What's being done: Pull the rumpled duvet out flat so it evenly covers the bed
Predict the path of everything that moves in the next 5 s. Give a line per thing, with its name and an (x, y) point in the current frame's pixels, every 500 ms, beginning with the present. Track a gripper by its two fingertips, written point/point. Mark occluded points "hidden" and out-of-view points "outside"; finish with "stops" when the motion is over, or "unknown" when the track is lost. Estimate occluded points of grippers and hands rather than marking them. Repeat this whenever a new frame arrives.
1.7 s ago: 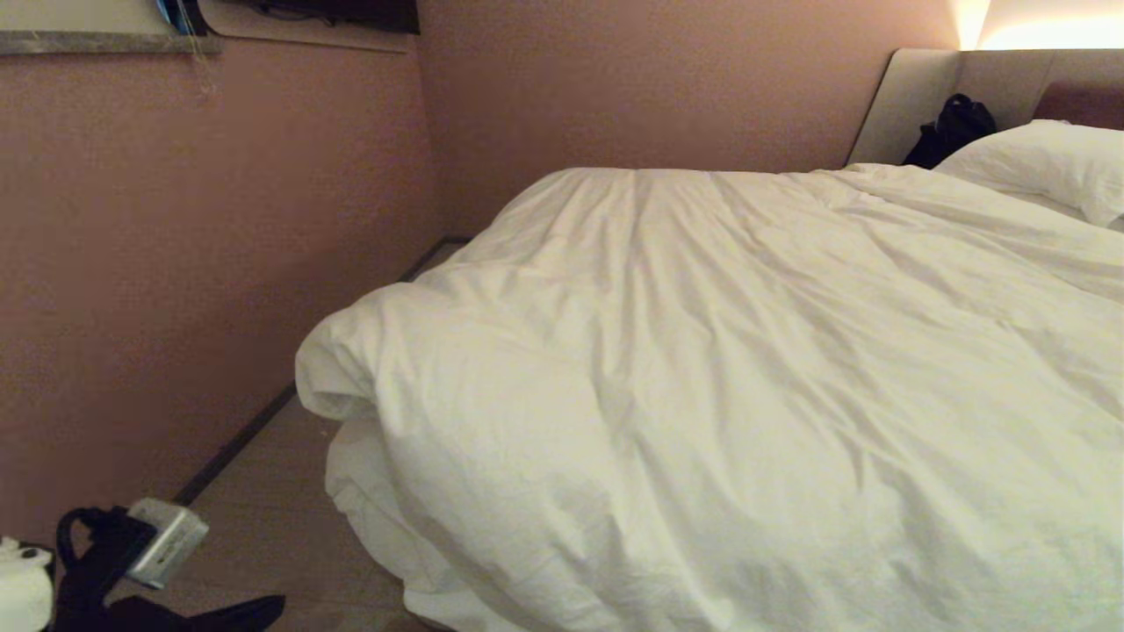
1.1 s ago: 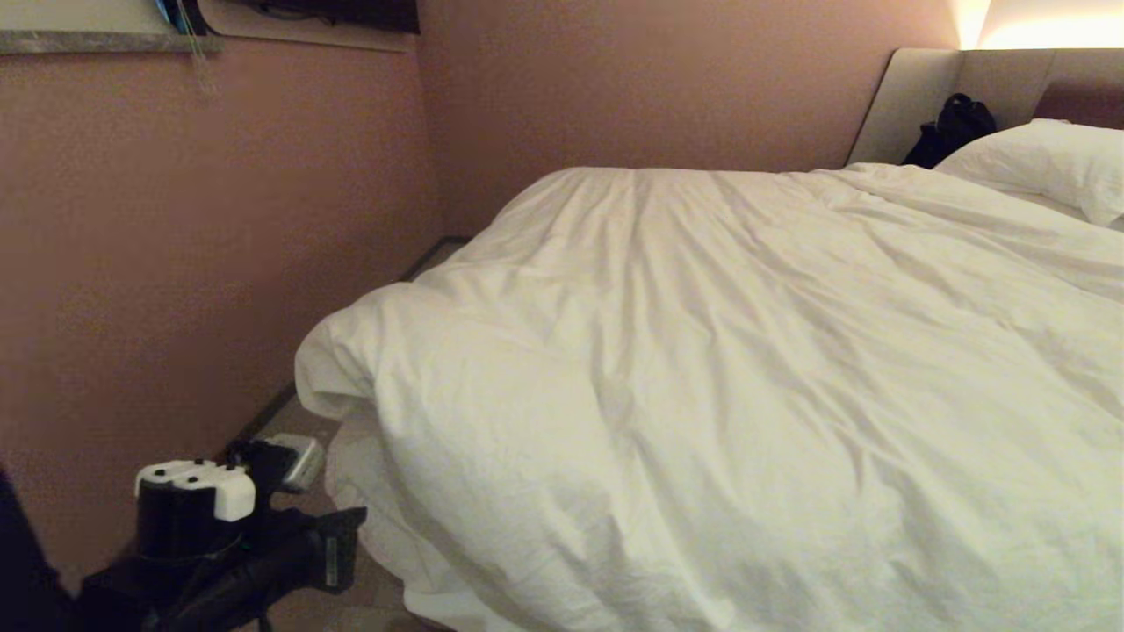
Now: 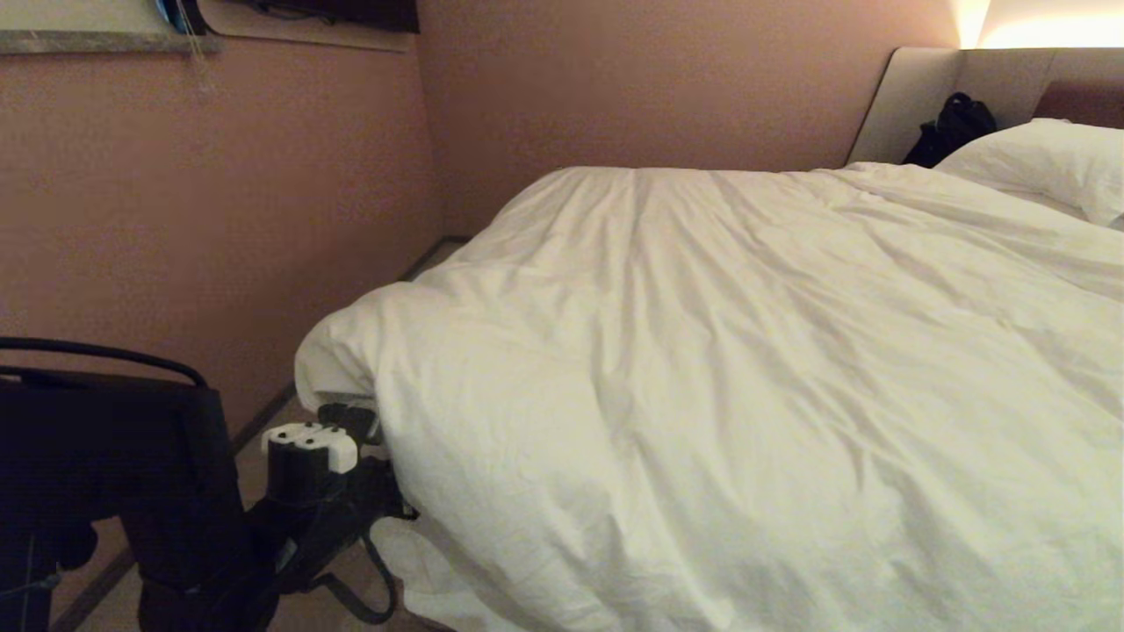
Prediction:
white duvet: (748, 393) (748, 393) (748, 393) (752, 393) (758, 391) (764, 386) stops
robot's left gripper: (412, 456)/(414, 456) (420, 438)/(422, 438) (421, 435)/(434, 436) (426, 403)/(474, 410) (439, 355)/(499, 362) (454, 320)/(516, 322) (472, 324)/(531, 327) (483, 328)/(540, 331) (487, 334)/(541, 338) (500, 339)/(525, 341) (492, 338)/(502, 338)

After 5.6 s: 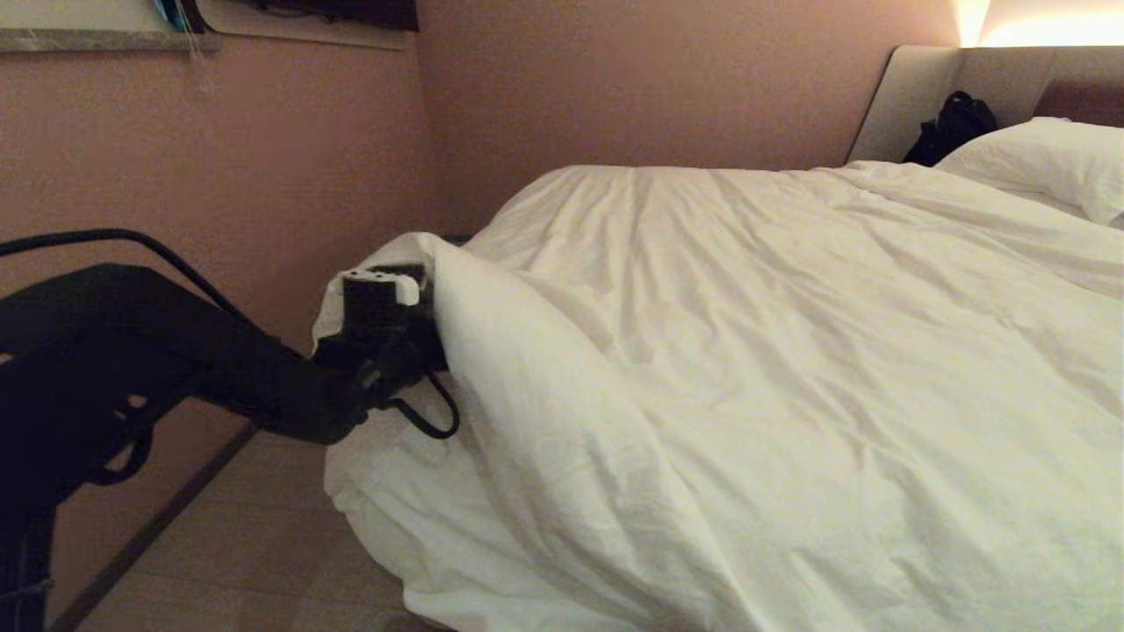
white duvet: (764, 386) (751, 387) (722, 393) (700, 409) (686, 417) (694, 418) (715, 416) stops
robot's left gripper: (449, 328)/(460, 329) (354, 323)/(368, 323) (196, 379)/(214, 378) (171, 503)/(190, 501) (134, 591)/(152, 589) (44, 621)/(83, 613) outside/(90, 620) outside/(74, 526) outside outside outside

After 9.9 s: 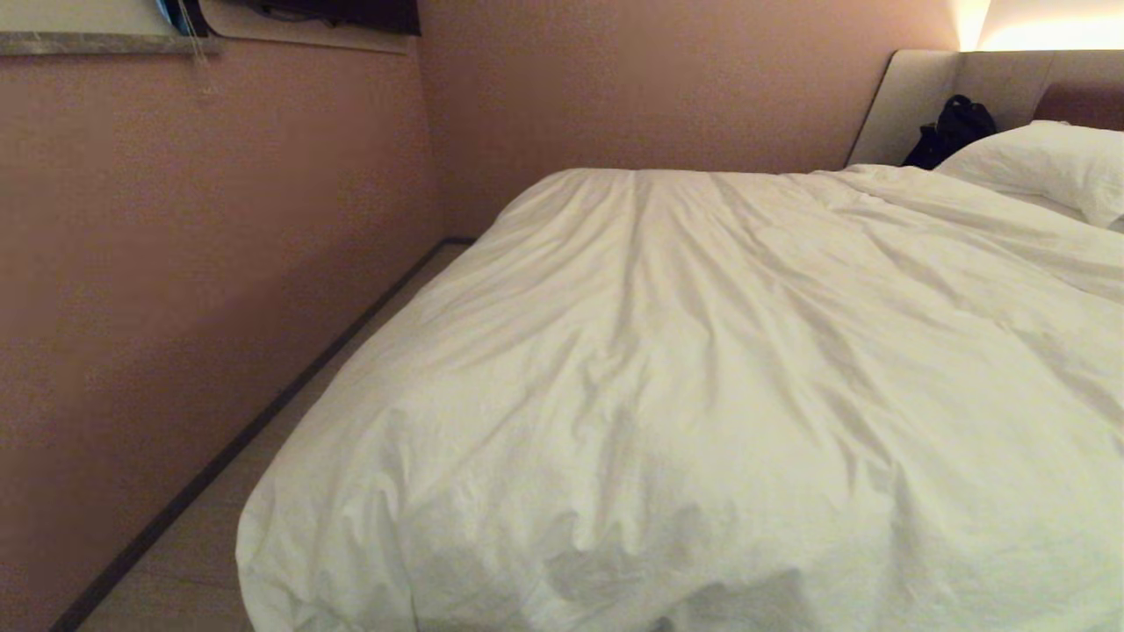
white duvet: (715, 416) (715, 416) (715, 416) (715, 416) (717, 416) (720, 416) (725, 416) (761, 414) (796, 411) (800, 411) (808, 410)

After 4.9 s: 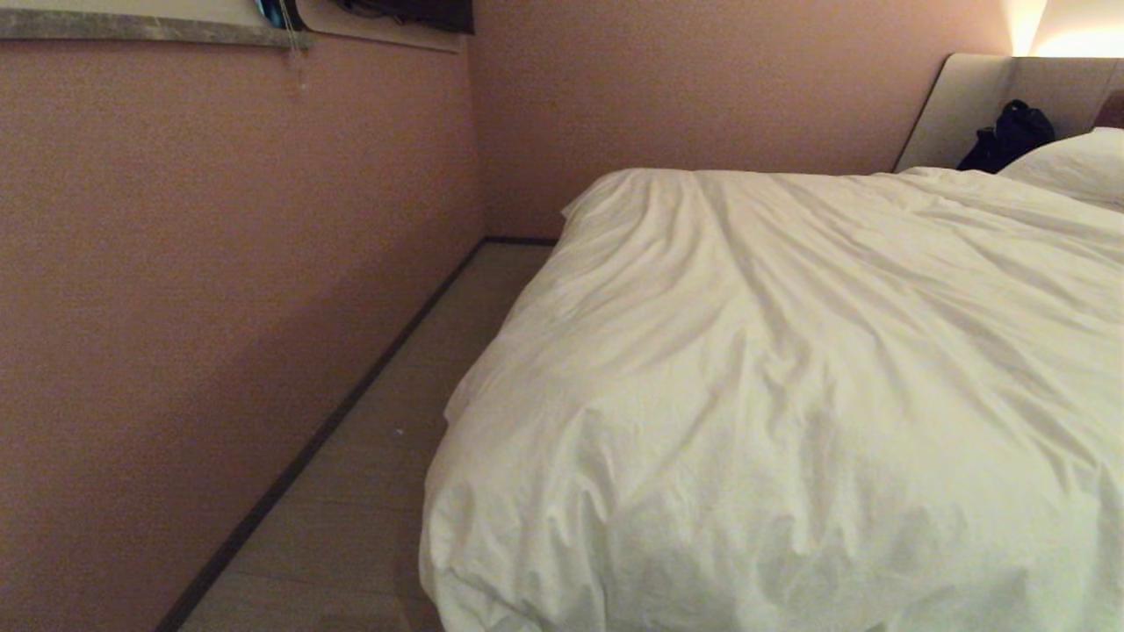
white duvet: (803, 411) (830, 408) (856, 404) (865, 404) (866, 404) (866, 404) (864, 401) (859, 374) (857, 358) stops

